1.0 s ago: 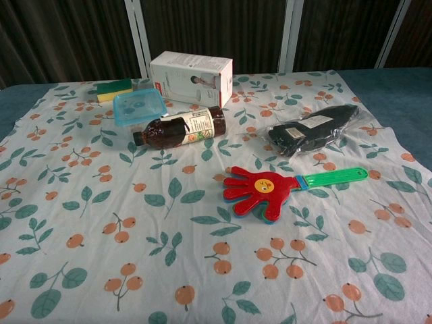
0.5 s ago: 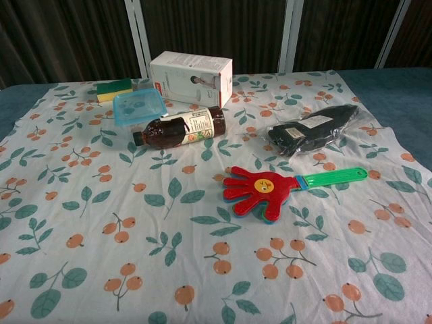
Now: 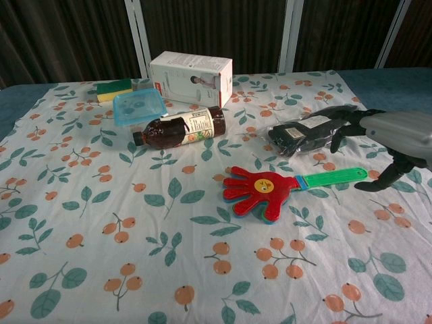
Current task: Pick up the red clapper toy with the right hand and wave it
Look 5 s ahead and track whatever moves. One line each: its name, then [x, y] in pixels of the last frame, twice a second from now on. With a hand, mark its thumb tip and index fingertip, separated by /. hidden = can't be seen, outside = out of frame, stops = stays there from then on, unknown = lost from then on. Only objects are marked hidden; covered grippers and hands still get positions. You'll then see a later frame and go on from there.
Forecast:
red hand-shaped clapper toy: [278, 190] [278, 190] [277, 191] [276, 192] [267, 190] [255, 188] [265, 129] [281, 75] [259, 135] [275, 99] [317, 37]
black item in clear plastic bag: [313, 129] [313, 129] [311, 130] [310, 131] [307, 137] stops
five-fingered robot hand: [356, 186]/[333, 151] [321, 194]/[306, 173] [312, 193]/[304, 177] [311, 192]/[302, 177] [304, 188]/[296, 172] [293, 184]/[286, 168] [300, 142]/[296, 126] [315, 108]/[312, 91] [302, 150]/[298, 132] [314, 113]/[310, 99] [334, 63]/[327, 69]

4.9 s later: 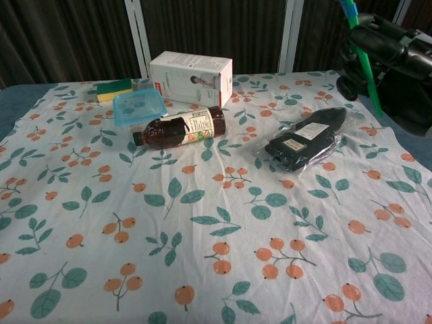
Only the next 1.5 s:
red hand-shaped clapper toy: [344, 3] [235, 148] [235, 193] [242, 211]
five-fingered robot hand: [352, 33]/[344, 46] [278, 161]/[276, 145] [283, 191]/[272, 164] [313, 203]/[279, 130]

